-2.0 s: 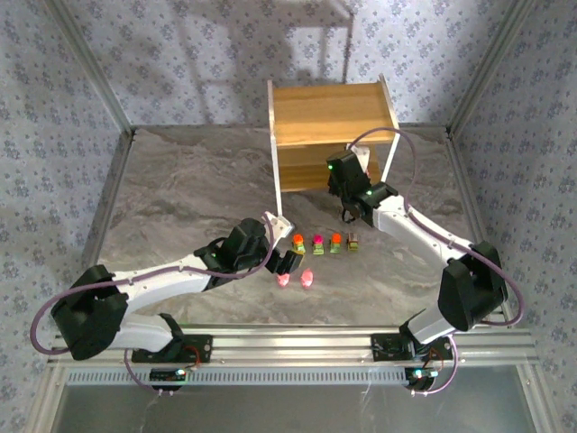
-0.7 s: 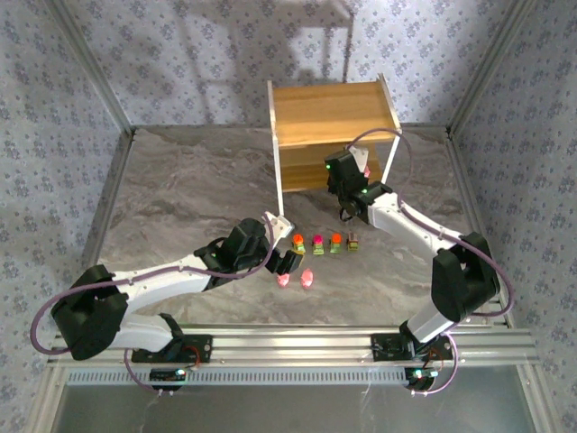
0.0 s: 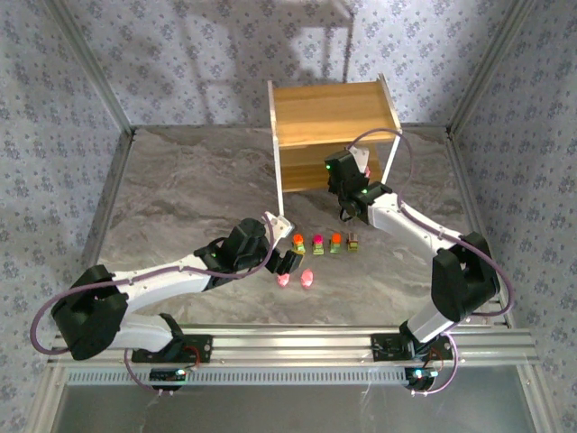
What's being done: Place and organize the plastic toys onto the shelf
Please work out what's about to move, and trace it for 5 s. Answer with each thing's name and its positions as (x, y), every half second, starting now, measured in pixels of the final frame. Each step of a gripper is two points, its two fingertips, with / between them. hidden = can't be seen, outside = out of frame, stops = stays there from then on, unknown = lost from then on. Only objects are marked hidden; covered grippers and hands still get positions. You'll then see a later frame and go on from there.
robot's left gripper: (280, 235)/(300, 253) (280, 235)/(300, 253) (280, 235)/(300, 253) (280, 235)/(300, 253) (279, 236)/(300, 254) (277, 235)/(299, 251) (273, 238)/(295, 254) (260, 243)/(283, 259) (250, 251)/(273, 266) stops
robot's right gripper: (342, 174)/(353, 176) (341, 174)/(354, 177) (339, 174)/(355, 177) (340, 176)/(357, 180) (345, 180)/(363, 184) (339, 198)/(356, 200) (331, 229)/(349, 230) (322, 256)/(340, 258) (306, 276)/(323, 276) (296, 282)/(314, 283) (296, 284)/(314, 286)

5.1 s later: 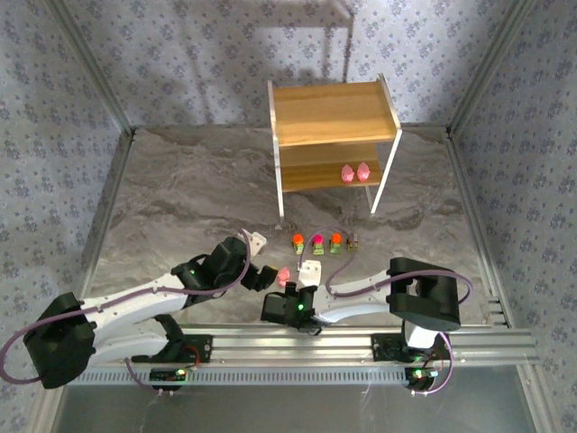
robot's right gripper: (296, 284)/(314, 286) (298, 279)/(315, 282) (297, 275)/(314, 278) (298, 274)/(315, 277) (301, 275)/(315, 278) (302, 276)/(315, 278) (302, 276)/(315, 277) (302, 275)/(313, 276) (301, 275)/(311, 276) (302, 273)/(311, 274) (307, 264)/(317, 265)

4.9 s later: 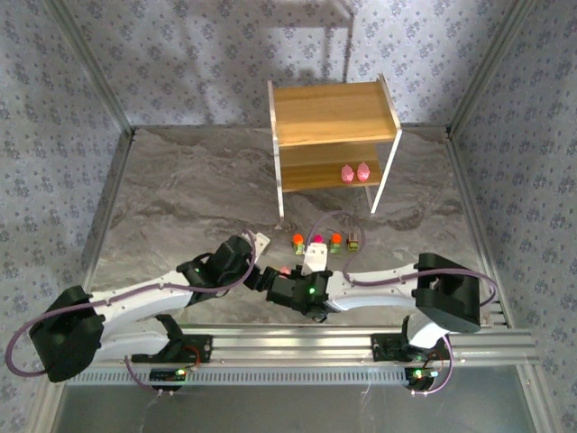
robot's right gripper: (306, 266)/(316, 267) (313, 251)/(324, 252) (320, 236)/(331, 238) (323, 216)/(333, 217) (324, 193)/(335, 194) (322, 179)/(332, 180) (323, 180)/(332, 181) (323, 177)/(333, 177) stops

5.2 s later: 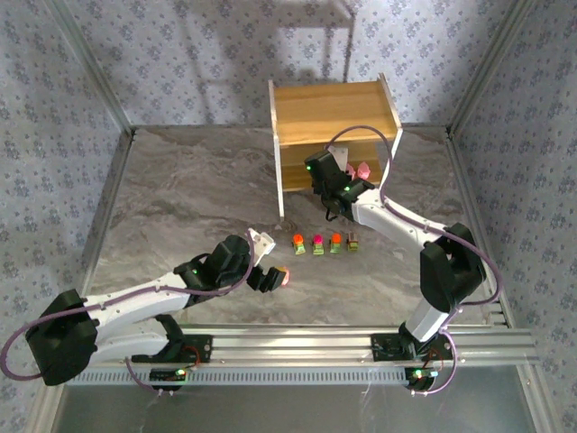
robot's left gripper: (262, 252)/(283, 270) (262, 252)/(283, 270) (262, 252)/(283, 270) (262, 252)/(283, 270) (262, 252)/(283, 270) (261, 251)/(282, 269) (258, 251)/(280, 269) (250, 249)/(274, 263) (243, 247)/(268, 258) (240, 245)/(265, 255) (239, 245)/(264, 255)
robot's right gripper: (327, 174)/(338, 175) (326, 174)/(339, 175) (325, 175)/(340, 177) (326, 176)/(341, 177) (327, 183)/(343, 184) (325, 199)/(342, 199) (318, 222)/(335, 222) (310, 243)/(327, 243) (294, 266)/(313, 266) (282, 279)/(303, 278) (273, 279)/(294, 278)

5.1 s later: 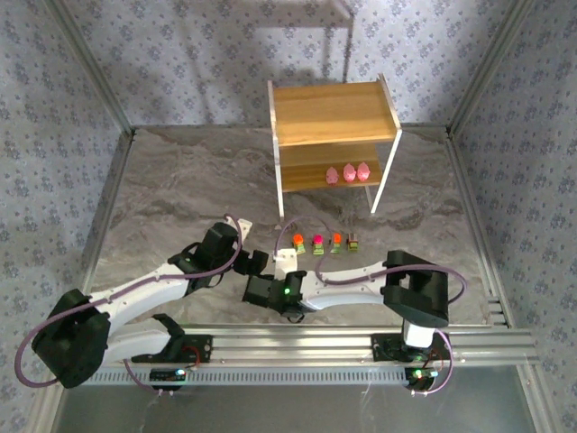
robot's left gripper: (239, 245)/(264, 255) (239, 245)/(264, 254) (239, 245)/(264, 254) (239, 245)/(264, 254) (240, 245)/(264, 255) (240, 245)/(264, 255) (240, 245)/(264, 255) (241, 245)/(265, 255) (243, 246)/(267, 256) (248, 248)/(271, 260) (252, 251)/(275, 264)
robot's right gripper: (273, 279)/(294, 279) (274, 281)/(291, 280) (276, 278)/(292, 278) (277, 277)/(291, 277) (277, 276)/(290, 276) (277, 275)/(290, 275) (277, 274)/(287, 274) (278, 274)/(288, 274) (281, 271)/(291, 271) (294, 267)/(303, 267) (307, 253)/(316, 253)

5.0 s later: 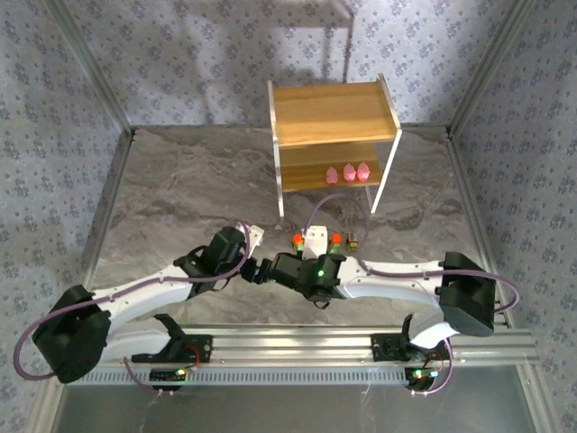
robot's left gripper: (252, 251)/(275, 264) (262, 256)/(283, 273) (260, 248)/(282, 266) stops
robot's right gripper: (307, 253)/(316, 253) (315, 239)/(325, 240) (315, 226)/(325, 226) (317, 210)/(326, 210) (315, 199)/(324, 199) (311, 185)/(320, 184) (307, 182)/(315, 182) (307, 180)/(316, 179) stops

